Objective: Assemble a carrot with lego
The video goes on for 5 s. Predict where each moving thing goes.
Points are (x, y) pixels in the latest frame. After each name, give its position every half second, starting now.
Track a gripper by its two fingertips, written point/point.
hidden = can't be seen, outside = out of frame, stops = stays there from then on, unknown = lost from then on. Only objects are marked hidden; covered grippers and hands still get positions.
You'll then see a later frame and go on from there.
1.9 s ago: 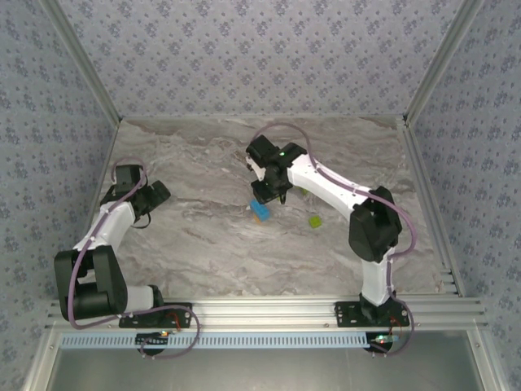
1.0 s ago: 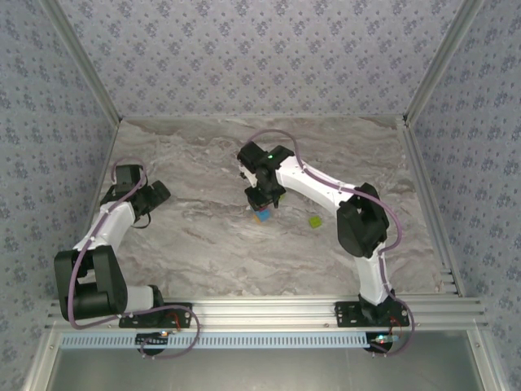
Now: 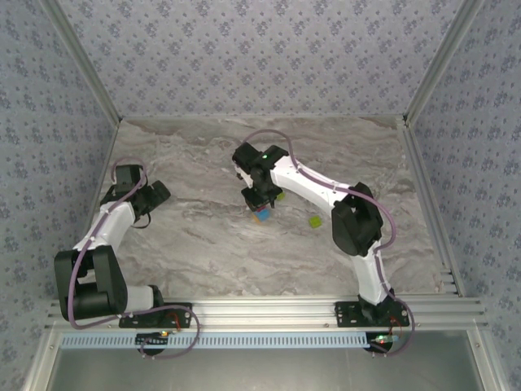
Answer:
long blue lego brick: (260, 211) (260, 211) (259, 210) (257, 211) (250, 216) (247, 218) stops
small orange lego brick: (258, 217) (258, 217) (258, 217) (256, 214) (249, 221) (247, 224) stops
small red lego brick: (260, 206) (260, 206) (259, 206) (257, 207) (250, 211) (247, 213) stops
robot's right gripper: (256, 207)/(262, 203) (256, 209)/(262, 205) (256, 211)/(262, 207) (253, 208)/(259, 204) (245, 211)/(251, 206) (243, 216)/(249, 210) (238, 216)/(251, 203) (268, 176)/(283, 166) (273, 189)/(288, 180) (270, 197)/(284, 187) (272, 197)/(282, 189)

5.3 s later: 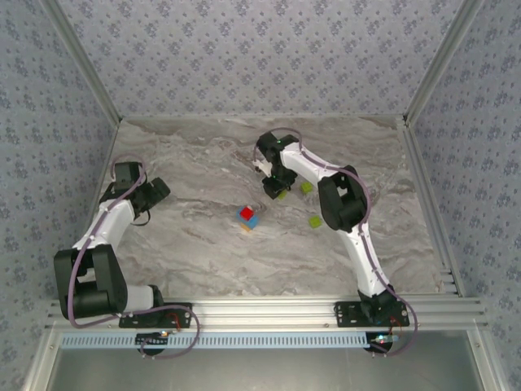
long blue lego brick: (247, 218) (247, 218) (247, 218) (247, 218) (247, 218) (247, 219) (247, 220) (247, 220) (247, 218) (244, 209) (245, 208)
small orange lego brick: (247, 226) (247, 226) (247, 226) (247, 226) (247, 226) (247, 226) (247, 226) (247, 226) (246, 224) (243, 215) (244, 213)
long green lego brick: (278, 191) (276, 194) (266, 195) (256, 204) (249, 210) (248, 212) (247, 213) (248, 213) (248, 212) (245, 202) (246, 200)
robot's right gripper: (274, 196)/(282, 189) (274, 197)/(279, 192) (262, 197)/(268, 192) (247, 210)/(253, 205) (246, 214)/(252, 208) (245, 216)/(251, 211) (245, 217)/(251, 211) (247, 220)/(253, 215) (246, 221)/(252, 216) (242, 211)/(248, 206) (243, 205)/(247, 198)

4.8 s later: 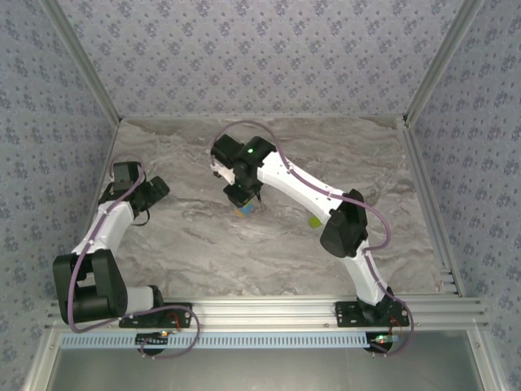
long blue lego brick: (243, 205) (248, 210) (252, 215) stops
small orange lego brick: (241, 211) (247, 216) (252, 221) stops
long green lego brick: (243, 198) (248, 203) (253, 207) stops
robot's left gripper: (141, 205)/(161, 189) (141, 205)/(161, 189) (141, 205)/(161, 189) (141, 205)/(161, 189) (141, 205)/(161, 189) (141, 205)/(161, 189) (143, 204)/(163, 189) (144, 204)/(164, 189) (144, 204)/(164, 189) (144, 204)/(164, 189) (161, 199)/(182, 187)
robot's right gripper: (239, 202)/(245, 197) (248, 204)/(252, 199) (252, 210)/(256, 204) (252, 211)/(258, 202) (250, 212)/(261, 197) (299, 211)/(319, 201) (310, 229)/(329, 225) (304, 219)/(323, 216) (307, 222)/(319, 221) (308, 222)/(317, 221) (294, 215)/(302, 213)

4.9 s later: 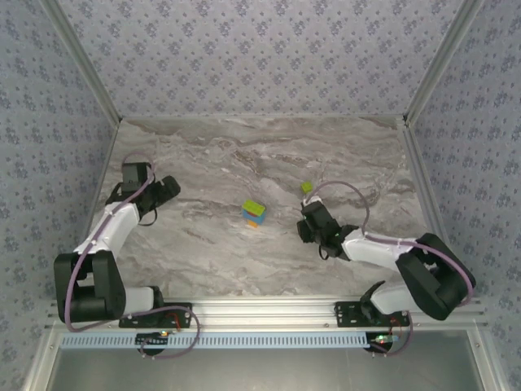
long blue lego brick: (253, 216) (253, 216) (253, 216) (253, 216) (253, 216) (255, 216) (258, 214) (260, 212) (262, 226) (262, 233) (261, 238)
small orange lego brick: (253, 222) (253, 222) (253, 222) (253, 222) hidden hidden hidden (260, 220) (264, 236) (263, 244) (262, 249)
small red lego brick: (253, 212) (253, 212) (253, 212) (253, 212) (253, 212) (256, 213) hidden hidden (260, 222) (260, 226) (260, 230)
long green lego brick: (254, 208) (254, 208) (254, 208) (254, 208) (254, 208) (256, 207) (257, 206) (257, 205) (258, 214) (258, 219) (258, 223)
small green lego brick: hidden (286, 204) (286, 208) (287, 212) (286, 212) (286, 213) (286, 213) (287, 213) (282, 202) (277, 206) (271, 215)
robot's left gripper: (152, 201)/(173, 187) (190, 189)/(209, 186) (230, 209)/(249, 221) (227, 212)/(247, 227) (232, 207)/(251, 222) (239, 202)/(258, 218) (247, 200)/(264, 216) (253, 205)/(262, 215) (259, 219)/(264, 224) (261, 231)/(263, 236) (260, 233)/(262, 237)
robot's right gripper: (302, 224)/(310, 222) (284, 208)/(290, 203) (286, 215)/(292, 210) (285, 215)/(291, 210) (284, 217)/(290, 212) (284, 217)/(291, 212) (285, 217)/(291, 212) (285, 218)/(291, 213) (287, 211)/(292, 207) (274, 208)/(277, 203) (273, 219)/(274, 214)

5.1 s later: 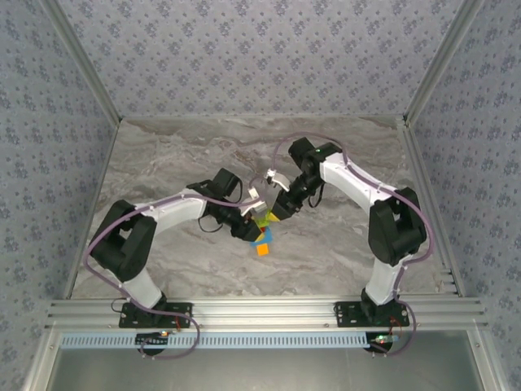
small orange lego brick: (262, 249) (264, 253) (263, 255) (262, 256) (260, 258) (260, 259) (260, 257) (259, 258) (258, 259) (257, 260) (256, 249)
small green lego brick: (271, 215) (268, 214) (270, 219) (267, 222) (266, 223) (266, 224) (267, 222) (266, 224) (265, 225) (264, 226) (263, 216)
robot's right gripper: (271, 218)/(273, 214) (269, 215)/(270, 211) (271, 220)/(271, 216) (269, 224)/(269, 220) (268, 226)/(269, 223) (268, 227)/(269, 224) (269, 226)/(270, 222) (269, 225)/(269, 222) (267, 230)/(268, 226) (266, 230)/(266, 226) (268, 230)/(270, 221)

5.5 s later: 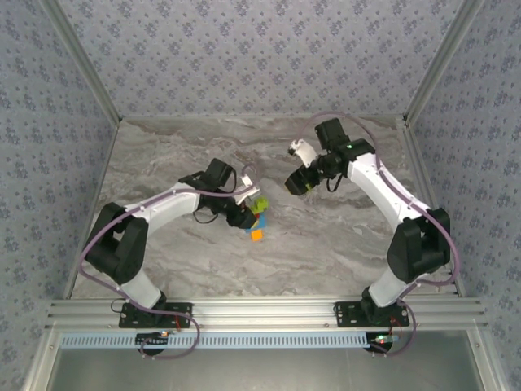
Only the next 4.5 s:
small orange lego brick: (256, 235) (224, 204) hidden hidden hidden hidden hidden hidden hidden hidden
small green lego brick: (261, 203) hidden hidden hidden hidden hidden hidden (227, 190) stops
robot's left gripper: (253, 218)/(257, 223) (215, 187)/(224, 186) (205, 203)/(213, 198) (214, 203)/(222, 199) (219, 207)/(230, 201) (226, 208)/(238, 202) (236, 211)/(249, 205) (244, 213)/(260, 207) (253, 207)/(270, 201) (262, 205)/(279, 200)
robot's right gripper: (287, 187)/(301, 175) (310, 192)/(331, 188) (304, 190)/(322, 186) (300, 186)/(316, 182) (300, 187)/(313, 184) stops

